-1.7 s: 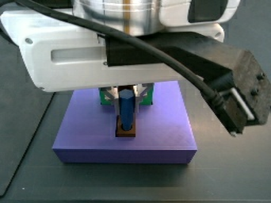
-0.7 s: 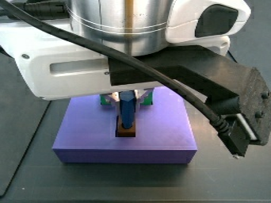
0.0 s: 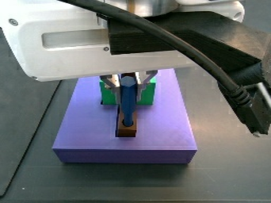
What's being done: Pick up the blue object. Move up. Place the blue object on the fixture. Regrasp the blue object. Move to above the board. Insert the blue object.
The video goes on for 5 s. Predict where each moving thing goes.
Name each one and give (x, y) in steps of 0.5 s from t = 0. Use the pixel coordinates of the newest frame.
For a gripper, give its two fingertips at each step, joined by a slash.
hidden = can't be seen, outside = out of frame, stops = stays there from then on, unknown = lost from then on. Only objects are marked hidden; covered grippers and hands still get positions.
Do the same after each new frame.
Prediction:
blue hexagonal peg: (128, 101) (128, 110) (127, 115) (127, 117) (128, 117) (129, 108) (130, 100) (133, 93) (134, 88) (135, 85) (135, 85)
brown bar with hole: (127, 100) (127, 102) (127, 102) (127, 103) (127, 102) (128, 100) (129, 97) (131, 95) (131, 94) (129, 97) (126, 101)
gripper: (139, 96)/(114, 98) (137, 106)/(114, 109) (138, 107)/(115, 110) (138, 112)/(114, 115) (138, 112)/(115, 116) (137, 99)/(115, 103) (138, 98)/(115, 103) (142, 84)/(119, 86) (143, 81)/(119, 83) (145, 76)/(120, 79) (144, 78)/(119, 80)

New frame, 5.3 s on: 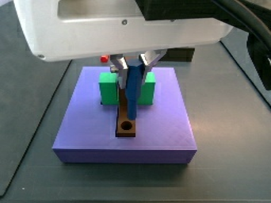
blue hexagonal peg: (133, 88) (135, 92) (135, 92) (126, 93) (126, 96) (126, 100) (126, 105) (127, 110) (128, 115) stops
gripper: (142, 79)/(118, 83) (144, 83)/(119, 89) (143, 84)/(119, 89) (136, 85)/(110, 89) (135, 90)/(110, 94) (134, 93)/(109, 97) (137, 94)/(113, 98) (136, 100)/(113, 105) (136, 105)/(114, 110) (138, 114)/(115, 119) (138, 110)/(115, 114)

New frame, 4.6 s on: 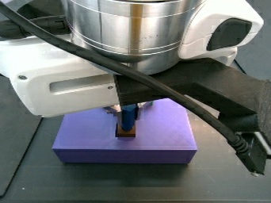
blue hexagonal peg: (128, 118) (129, 116) (129, 114) (129, 113) (129, 112) (130, 108) (132, 100) (129, 100) (127, 106) (126, 110) (128, 104)
gripper: (138, 114)/(115, 119) (138, 109)/(116, 113) (138, 108)/(115, 112) (140, 94)/(116, 97) (139, 108)/(117, 111) (139, 108)/(116, 111) (143, 96)/(119, 98) (140, 96)/(116, 98) (137, 103)/(115, 105) (133, 111)/(110, 116) (137, 95)/(114, 100)

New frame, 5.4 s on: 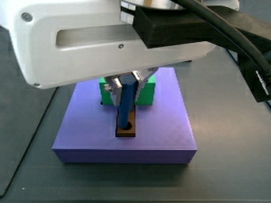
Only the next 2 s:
blue hexagonal peg: (126, 100) (133, 98) (134, 103) (132, 110) (131, 112)
gripper: (135, 95)/(111, 101) (142, 96)/(120, 101) (142, 97)/(120, 103) (140, 107)/(119, 113) (138, 108)/(118, 112)

